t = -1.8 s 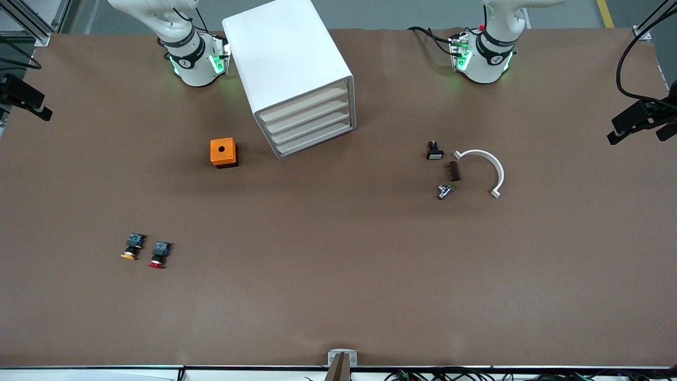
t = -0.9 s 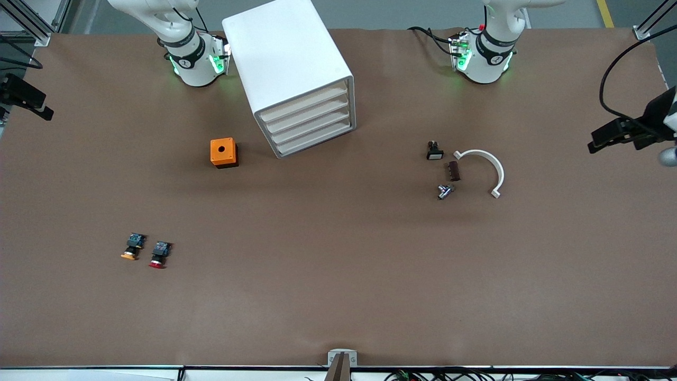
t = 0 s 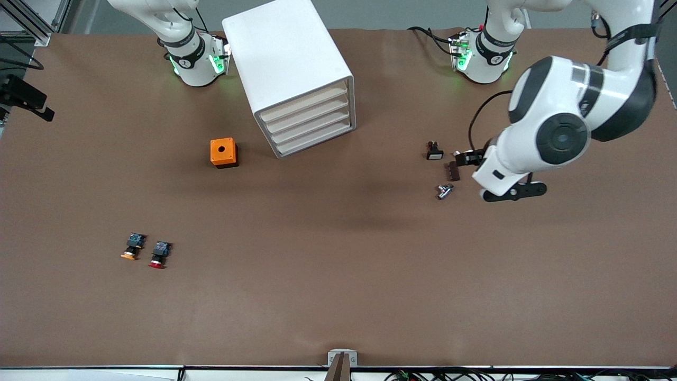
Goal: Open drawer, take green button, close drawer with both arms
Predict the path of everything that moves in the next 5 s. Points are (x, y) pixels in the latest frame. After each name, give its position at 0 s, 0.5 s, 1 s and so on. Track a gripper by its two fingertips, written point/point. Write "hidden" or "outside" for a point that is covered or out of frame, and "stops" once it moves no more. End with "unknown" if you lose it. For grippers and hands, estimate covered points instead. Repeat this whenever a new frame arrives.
white drawer: (303, 114) (303, 114) (303, 114) (303, 114) (303, 114) (303, 114) (303, 114) (303, 114) (303, 114) (305, 119) (311, 129)
robot's left gripper: (464, 161)/(500, 155) (415, 161)/(445, 148) (363, 166)/(384, 145) (333, 157)/(346, 132) (327, 155)/(331, 130) (336, 137)/(338, 117) (335, 128)/(337, 113) (331, 117)/(333, 108) (332, 113)/(333, 109) (336, 121)/(336, 119) (342, 137)/(342, 134)
robot's right gripper: (7, 117)/(53, 118) (36, 147)/(77, 148) (48, 158)/(87, 159) (50, 158)/(89, 159) (56, 158)/(95, 160) (109, 149)/(145, 161) (146, 140)/(175, 161) (177, 136)/(204, 160) (196, 136)/(223, 160) (207, 137)/(234, 160) (213, 148)/(239, 172)

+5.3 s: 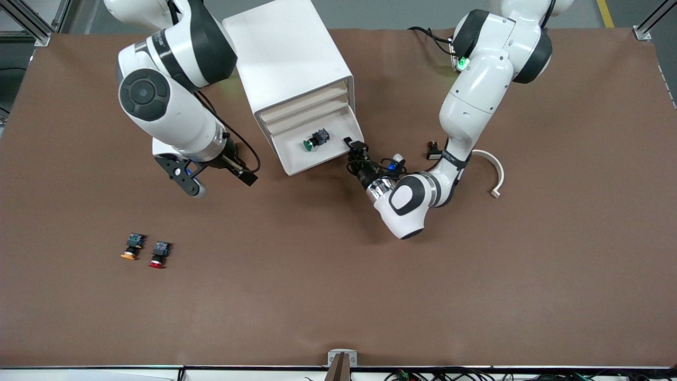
robot's left gripper: (345, 141)/(345, 138) (348, 148)/(349, 142) (348, 160)/(355, 141) (350, 175)/(365, 153) (351, 199)/(369, 175) (360, 204)/(384, 185) (374, 205)/(404, 191) (367, 210)/(398, 198) (367, 214)/(397, 203) stops
robot's right gripper: (227, 154)/(252, 178) (250, 149)/(273, 172) (273, 140)/(295, 164) (295, 137)/(315, 160) (302, 131)/(321, 154) (308, 134)/(326, 156) (314, 133)/(331, 156) (321, 130)/(337, 152) (321, 128)/(337, 149) stops

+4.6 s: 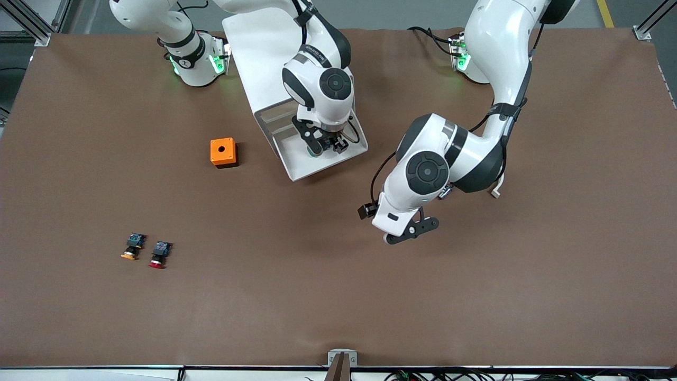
green push button: (319, 145) (319, 145) (319, 145) (319, 145) (319, 145) (319, 145) (319, 145) (319, 146) (311, 157) (256, 184) (226, 203)
robot's left gripper: (368, 214)/(398, 203) (371, 216)/(401, 205) (371, 215)/(400, 204) (371, 215)/(401, 204) (372, 215)/(401, 203) (373, 215)/(402, 203) (373, 215)/(402, 203) (373, 214)/(402, 203) (364, 214)/(393, 203) (345, 204)/(371, 191) (333, 191)/(359, 180)
robot's right gripper: (323, 130)/(336, 147) (323, 130)/(335, 147) (321, 131)/(333, 148) (317, 136)/(329, 153) (314, 139)/(326, 156) (316, 138)/(327, 155) (318, 140)/(326, 152) (320, 141)/(327, 151) (314, 146)/(321, 157) (255, 172)/(263, 183) (205, 192)/(216, 201)

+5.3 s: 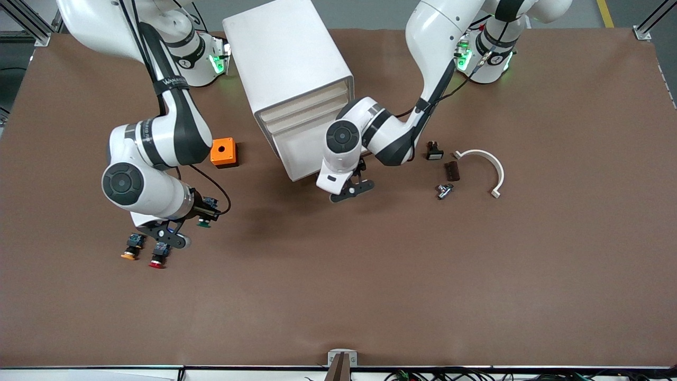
green push button: (205, 216) (203, 224) (199, 231) (196, 233) (191, 239) (186, 245) (182, 249) stops
white drawer: (317, 141) (315, 136) (311, 129) (303, 116) stops
robot's left gripper: (326, 183)/(352, 173) (316, 170)/(342, 161) (311, 163)/(335, 153) (307, 149)/(330, 137) (304, 140)/(327, 127) (306, 147)/(329, 134) (326, 178)/(350, 162) (355, 184)/(384, 171) (431, 173)/(466, 164) (521, 157)/(558, 155) (558, 145)/(595, 146)
robot's right gripper: (203, 208)/(215, 213) (200, 219)/(212, 222) (193, 227)/(206, 229) (191, 228)/(203, 231) (186, 235)/(197, 239) (182, 240)/(193, 244) (177, 245)/(188, 249) (181, 247)/(192, 252) (175, 247)/(194, 256) (170, 244)/(196, 252) (135, 225)/(166, 230)

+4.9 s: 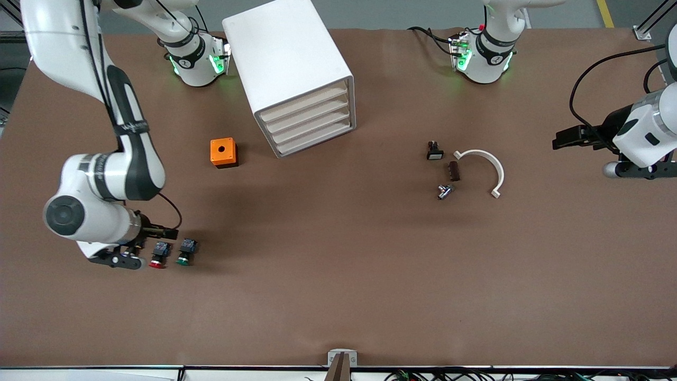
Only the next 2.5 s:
robot's left gripper: (555, 146)/(592, 146) (606, 138)/(646, 138) (641, 126)/outside (637, 128)/outside (632, 139)/outside (628, 146)/outside
robot's right gripper: (142, 229)/(172, 234) (107, 198)/(141, 202) (75, 163)/(112, 166) (60, 154)/(98, 158) (62, 154)/(100, 158) (48, 148)/(89, 151)

